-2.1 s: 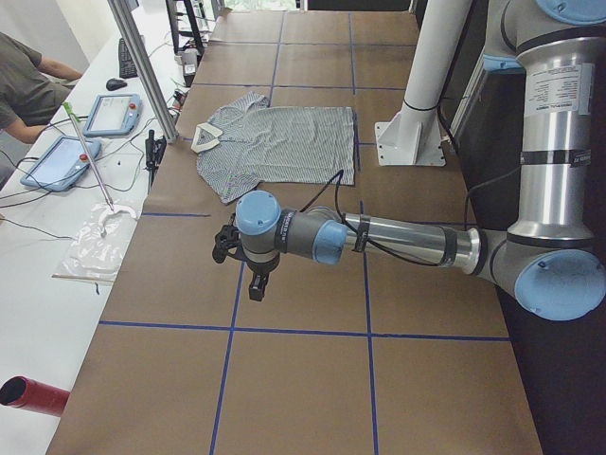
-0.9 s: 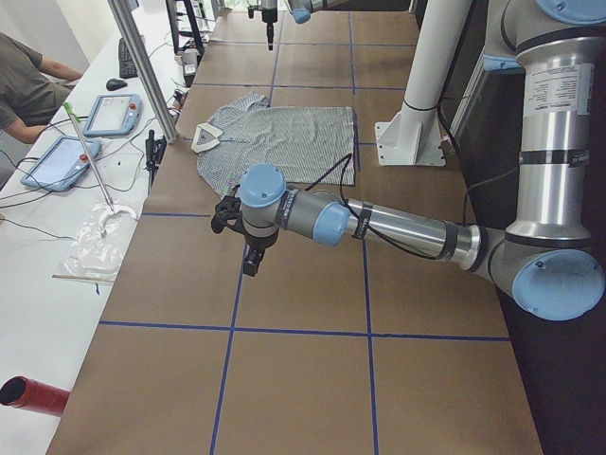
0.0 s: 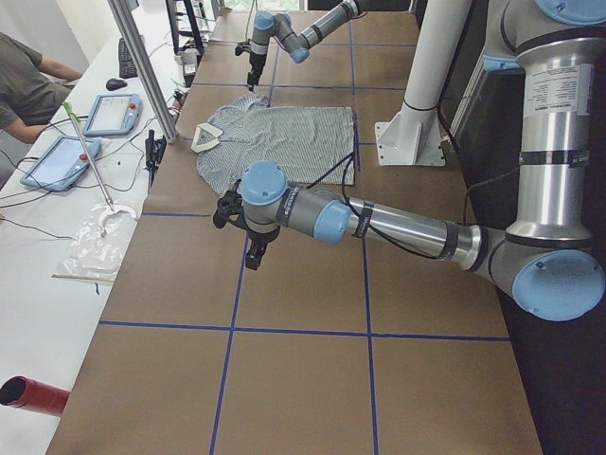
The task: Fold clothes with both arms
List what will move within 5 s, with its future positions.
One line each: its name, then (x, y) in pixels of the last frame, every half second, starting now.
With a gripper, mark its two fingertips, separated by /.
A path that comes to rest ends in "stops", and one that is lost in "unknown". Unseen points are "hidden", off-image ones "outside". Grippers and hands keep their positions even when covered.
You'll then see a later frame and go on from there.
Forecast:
robot's right gripper: (252, 93)/(257, 87) (250, 95)/(254, 90) (250, 96)/(252, 93) (249, 95)/(249, 95) (246, 102)/(246, 102) (242, 93)/(246, 90) (245, 93)/(250, 87) (246, 95)/(251, 89) (249, 97)/(254, 91) (252, 96)/(254, 93) (254, 96)/(254, 96)

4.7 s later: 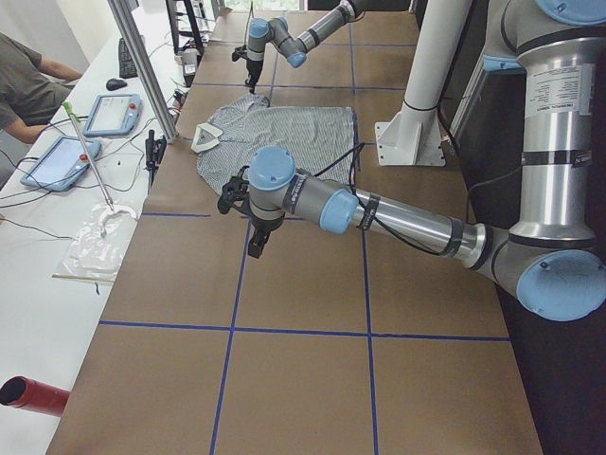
robot's left gripper: (258, 252)/(271, 223) (258, 251)/(272, 222) (258, 251)/(272, 222) (256, 247)/(270, 218) (237, 225)/(246, 197) (223, 207)/(227, 184) (214, 205)/(217, 188) (219, 206)/(221, 192) (225, 208)/(227, 196) (226, 201)/(226, 200) (223, 175)/(223, 175)
robot's right gripper: (253, 94)/(253, 94) (252, 98)/(252, 98) (244, 114)/(244, 114) (236, 122)/(236, 122) (231, 116)/(238, 111) (249, 93)/(257, 88) (265, 67)/(271, 63) (268, 63)/(274, 60) stops

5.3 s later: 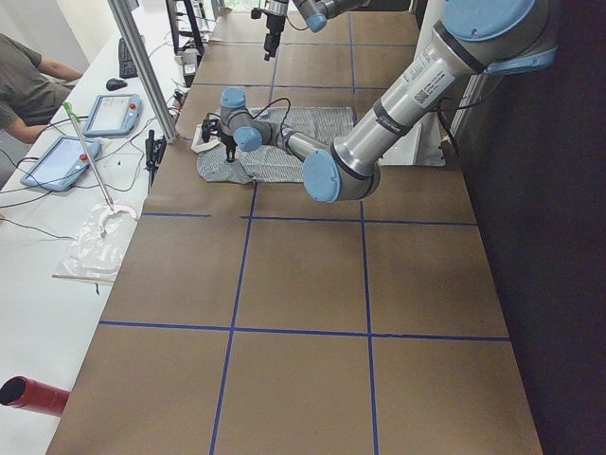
robot's left gripper: (231, 162)/(231, 162) (236, 159)/(236, 159) (235, 155)/(235, 150) (254, 151)/(255, 137) (262, 148)/(263, 133) (263, 148)/(264, 133) (263, 149)/(264, 134) (263, 150)/(264, 135) (285, 152)/(284, 137) (330, 169)/(326, 153) (352, 184)/(347, 171)
robot's right gripper: (267, 63)/(273, 60) (268, 64)/(273, 61) (270, 67)/(276, 64) (299, 90)/(308, 86) (339, 112)/(348, 105) (348, 114)/(357, 107) (348, 113)/(355, 107) (346, 108)/(346, 108) (344, 104)/(344, 104) stops

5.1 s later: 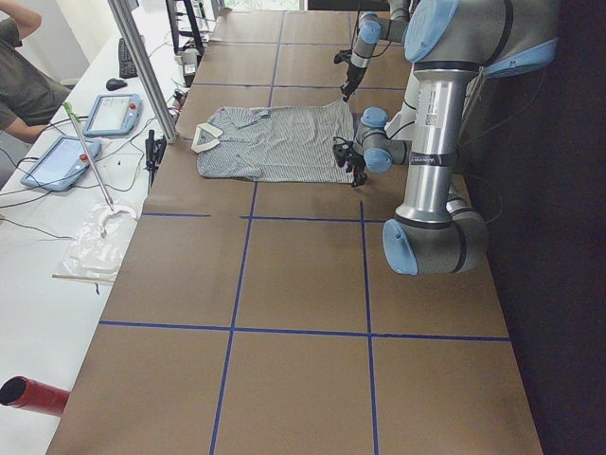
striped polo shirt: (276, 144) (276, 144) (276, 143) (274, 143) (271, 143) (266, 143) (259, 142) stops
robot's left gripper: (353, 187)/(348, 173) (353, 185)/(351, 179) (354, 172)/(354, 171) (370, 153)/(370, 152) (331, 140)/(331, 139) (269, 153)/(269, 153) (237, 172)/(237, 171) (228, 178)/(228, 178) (228, 179)/(228, 178) (228, 175)/(227, 165) (229, 173)/(228, 162)
robot's right gripper: (345, 102)/(345, 102) (345, 103)/(346, 102) (348, 102)/(348, 102) (360, 90)/(360, 90) (329, 85)/(329, 85) (279, 89)/(279, 89) (246, 98)/(246, 98) (238, 101)/(238, 101) (236, 105)/(239, 103) (243, 103)/(252, 99) (279, 103)/(289, 100)

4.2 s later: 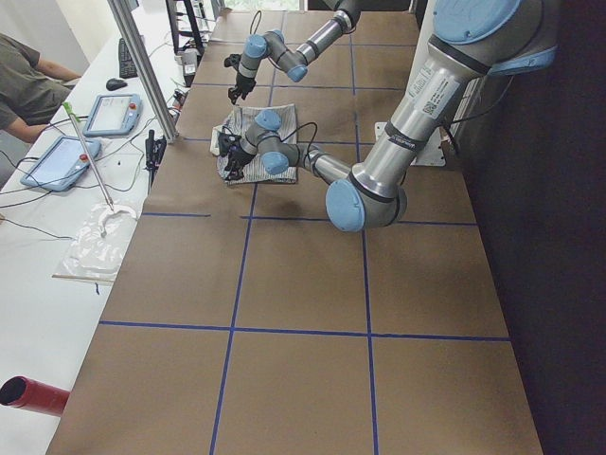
striped polo shirt: (257, 144) (257, 144) (257, 144) (257, 144) (257, 144) (262, 143) (297, 134) (330, 125) stops
robot's left gripper: (228, 179)/(227, 172) (229, 173)/(228, 161) (229, 174)/(228, 162) (229, 174)/(228, 162) (229, 175)/(229, 163) (230, 178)/(229, 166) (231, 175)/(230, 163) (252, 158)/(252, 143) (299, 156)/(298, 140) (318, 168)/(315, 153) (324, 172)/(322, 158)
robot's right gripper: (235, 105)/(244, 101) (261, 102)/(271, 98) (286, 106)/(296, 102) (290, 109)/(300, 105) (291, 110)/(296, 107) (293, 106)/(293, 106) (339, 95)/(339, 95) (386, 98)/(389, 94) (349, 88)/(362, 82) (321, 79)/(336, 75) (317, 77)/(332, 73)

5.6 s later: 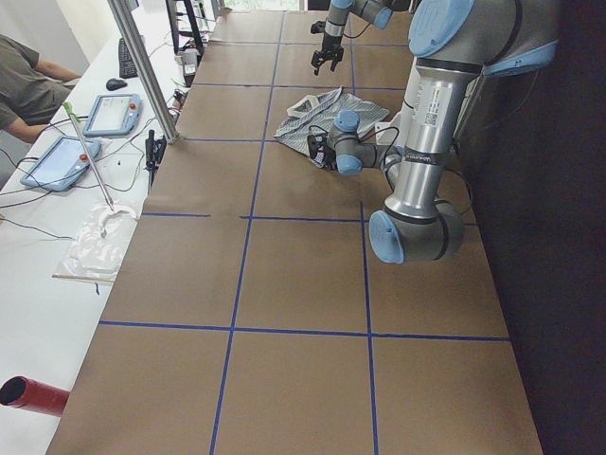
striped polo shirt: (330, 125) (315, 132) (299, 140) (283, 147) (275, 150) stops
robot's left gripper: (326, 169)/(324, 160) (322, 163)/(322, 163) (290, 162)/(290, 162) (222, 155)/(223, 154) (198, 159)/(200, 152) (214, 175)/(216, 163) (219, 179)/(221, 165) stops
robot's right gripper: (317, 77)/(332, 73) (316, 77)/(331, 73) (315, 76)/(330, 72) (309, 71)/(325, 69) (301, 82)/(315, 78) (306, 114)/(317, 107) (316, 137)/(325, 127) (316, 139)/(325, 132) (312, 138)/(323, 132) stops

